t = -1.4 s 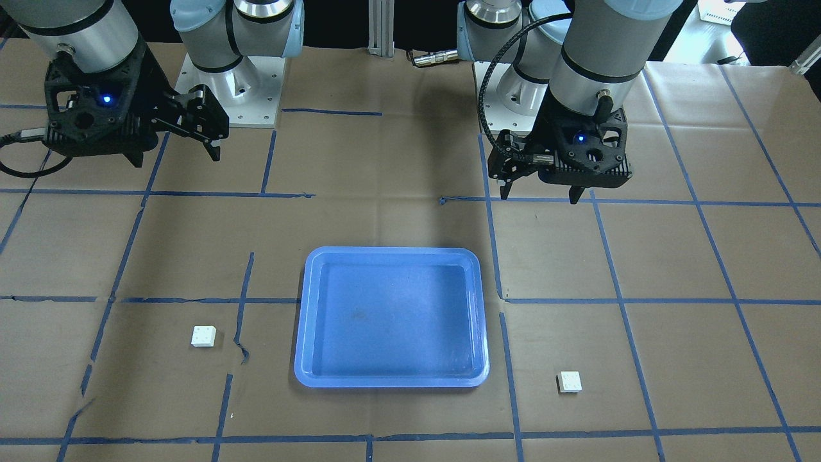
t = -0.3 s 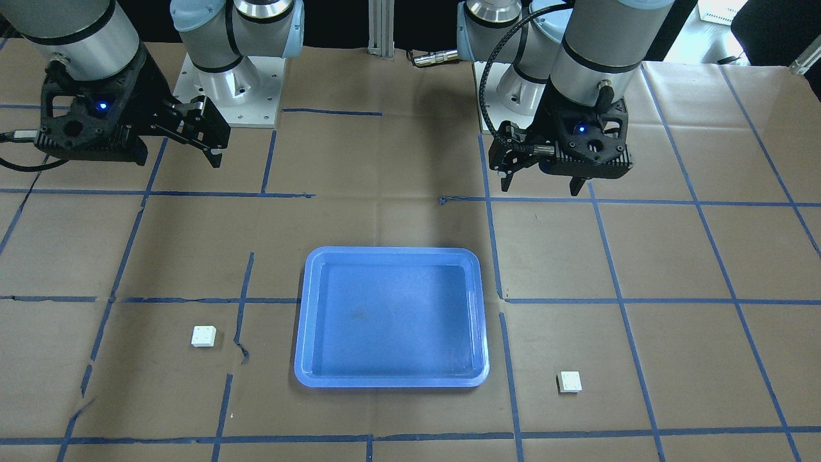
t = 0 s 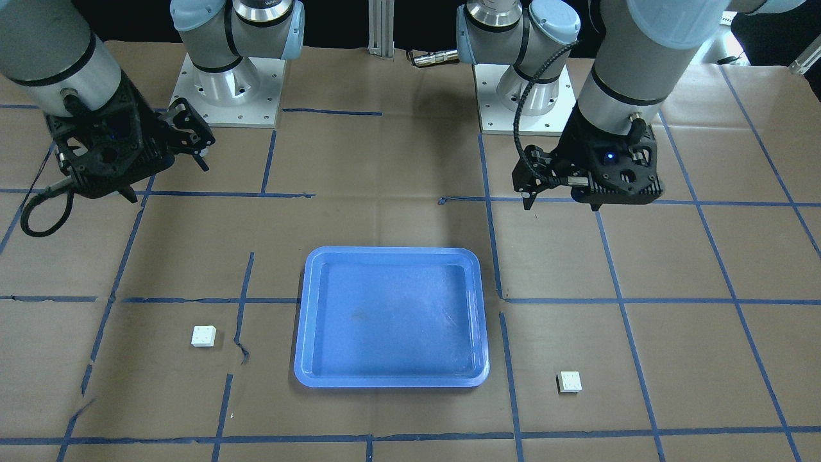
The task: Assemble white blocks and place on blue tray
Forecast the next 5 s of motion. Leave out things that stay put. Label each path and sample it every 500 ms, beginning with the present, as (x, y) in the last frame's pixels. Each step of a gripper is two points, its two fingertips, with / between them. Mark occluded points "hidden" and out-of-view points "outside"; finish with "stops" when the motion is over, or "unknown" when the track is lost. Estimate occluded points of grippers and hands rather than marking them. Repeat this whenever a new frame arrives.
small white block: (204, 336) (204, 336) (204, 336) (204, 336) (204, 336) (203, 337) (202, 338) (200, 340) (196, 321) (192, 298) (235, 294)
small white block: (570, 381) (570, 381) (570, 381) (570, 381) (572, 383) hidden hidden hidden hidden (400, 305) (400, 305)
robot's left gripper: (587, 207)/(526, 205) (606, 308)/(550, 309) (598, 373)/(547, 368) (599, 385)/(553, 381) (587, 387)/(560, 385) (562, 378)/(543, 372) (476, 343)/(464, 327) (420, 319)/(419, 302) (399, 309)/(399, 292) (399, 313)/(399, 279) (413, 288)/(410, 241)
robot's right gripper: (205, 169)/(140, 196) (156, 209)/(115, 262) (159, 260)/(142, 313) (197, 299)/(183, 346) (209, 310)/(196, 355) (211, 317)/(201, 355) (208, 329)/(201, 355) (201, 333)/(196, 351) (192, 310)/(184, 328) (197, 287)/(188, 305) (229, 280)/(221, 299)

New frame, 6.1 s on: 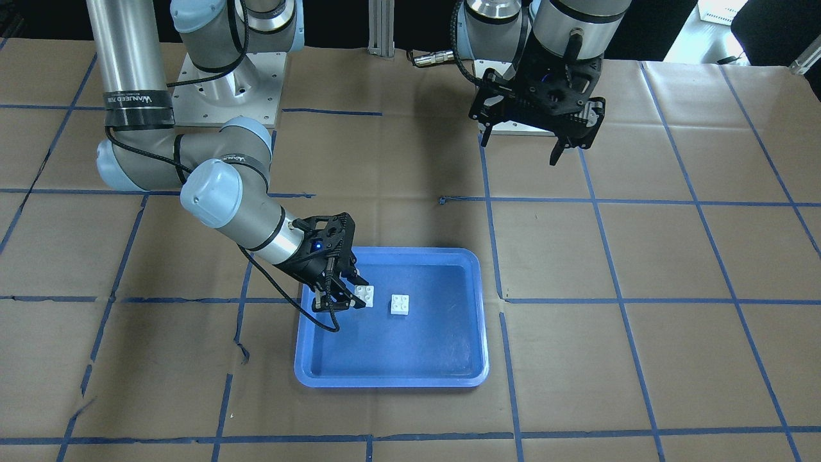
small white block: (364, 296) (371, 299) (377, 301) (379, 302) stops
robot's left gripper: (546, 161)/(485, 141) (557, 156)/(494, 151) (557, 157)/(494, 153) stops
robot's right gripper: (366, 287)/(363, 305) (374, 293)/(372, 310) (384, 291)/(382, 307) (385, 292)/(384, 309) (385, 295)/(384, 311) (386, 296)/(384, 313) (386, 296)/(384, 312) (386, 295)/(384, 313) (386, 294)/(383, 313) (386, 292)/(381, 318) (360, 280)/(341, 325)

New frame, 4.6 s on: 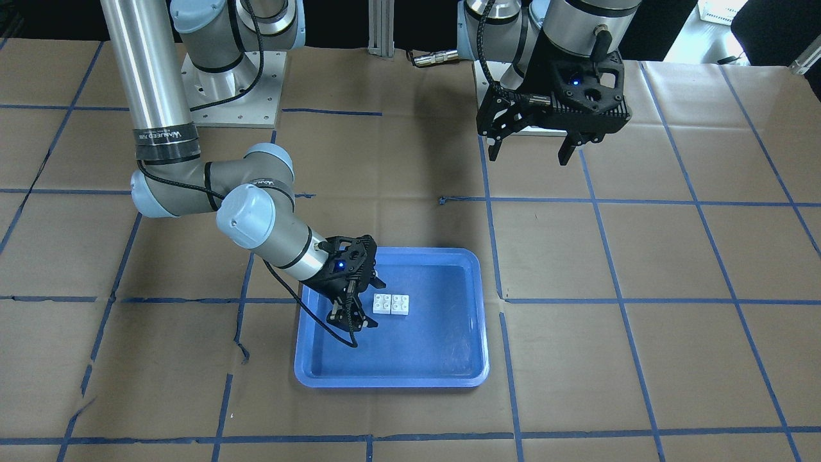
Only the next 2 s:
robot's right gripper: (384, 291)/(377, 322) (351, 275)/(326, 320) (299, 254)/(246, 287) (226, 190)/(159, 200) (216, 158)/(147, 163)

